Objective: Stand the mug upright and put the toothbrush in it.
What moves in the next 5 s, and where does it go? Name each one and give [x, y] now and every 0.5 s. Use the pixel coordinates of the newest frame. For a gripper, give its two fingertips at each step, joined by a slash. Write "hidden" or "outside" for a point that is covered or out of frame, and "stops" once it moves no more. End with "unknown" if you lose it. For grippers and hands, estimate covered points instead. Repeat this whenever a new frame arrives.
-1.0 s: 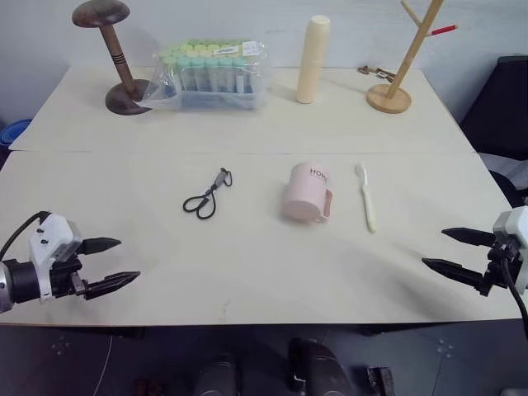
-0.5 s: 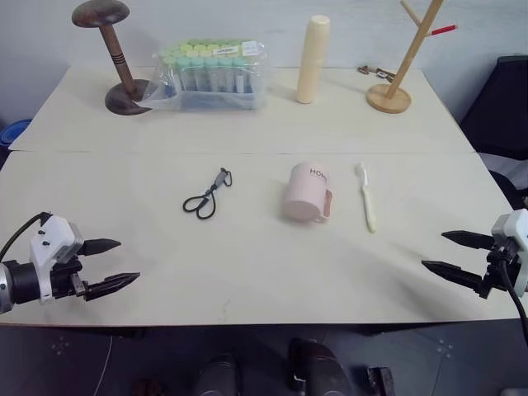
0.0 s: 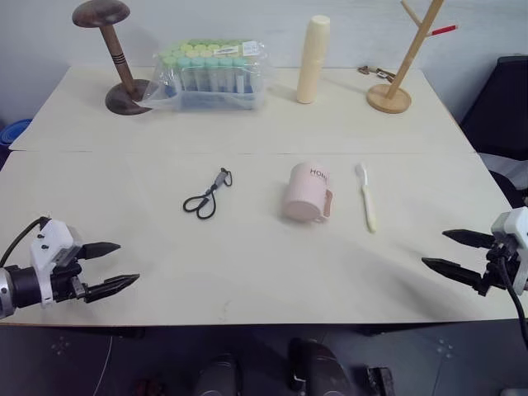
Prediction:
black scissors: [210, 194] [210, 194] [211, 193] [213, 192] [215, 191] [119, 200] [69, 229] [76, 229] hidden hidden [57, 242]
pink mug: [307, 193] [307, 193] [310, 193] [312, 193] [315, 193] [299, 191] [311, 193] [310, 193] [297, 193] [292, 194] [263, 171]
white toothbrush: [366, 197] [366, 197] [370, 197] [372, 198] [375, 199] [357, 195] [370, 197] [369, 198] [356, 194] hidden [354, 192]
left gripper: [120, 246]/[139, 276] [179, 198]/[194, 229] [166, 193]/[188, 216] [219, 179]/[231, 189] [229, 175]/[235, 180] [129, 188]/[131, 198] [71, 217]/[78, 220] [149, 120]/[180, 152] [252, 189]/[259, 227] [242, 183]/[251, 219] [194, 168]/[212, 192]
right gripper: [442, 233]/[422, 259] [396, 195]/[372, 215] [358, 191]/[338, 217] [349, 187]/[338, 233] [350, 175]/[336, 225] [330, 177]/[318, 227] [318, 177]/[310, 225] [348, 179]/[326, 196] [332, 191]/[313, 199] [311, 184]/[309, 191] [287, 157]/[283, 166]

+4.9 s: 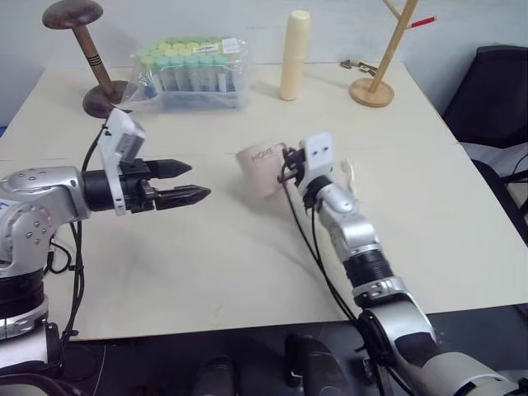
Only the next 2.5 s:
black scissors: [56, 243] [59, 241] [62, 240] [63, 238] [63, 236] [46, 250]
pink mug: [264, 169] [257, 180] [250, 192] [249, 194] [248, 195] [239, 195]
white toothbrush: [353, 192] [356, 193] [358, 194] [359, 194] [357, 194] [293, 137]
left gripper: [192, 167]/[211, 191] [199, 169]/[216, 193] [205, 170]/[220, 195] [228, 167]/[241, 199] [251, 163]/[261, 203] [194, 169]/[210, 197]
right gripper: [285, 153]/[284, 162] [293, 170]/[282, 185] [301, 186]/[279, 208] [330, 185]/[308, 200] [354, 183]/[339, 187] [289, 125]/[281, 127]

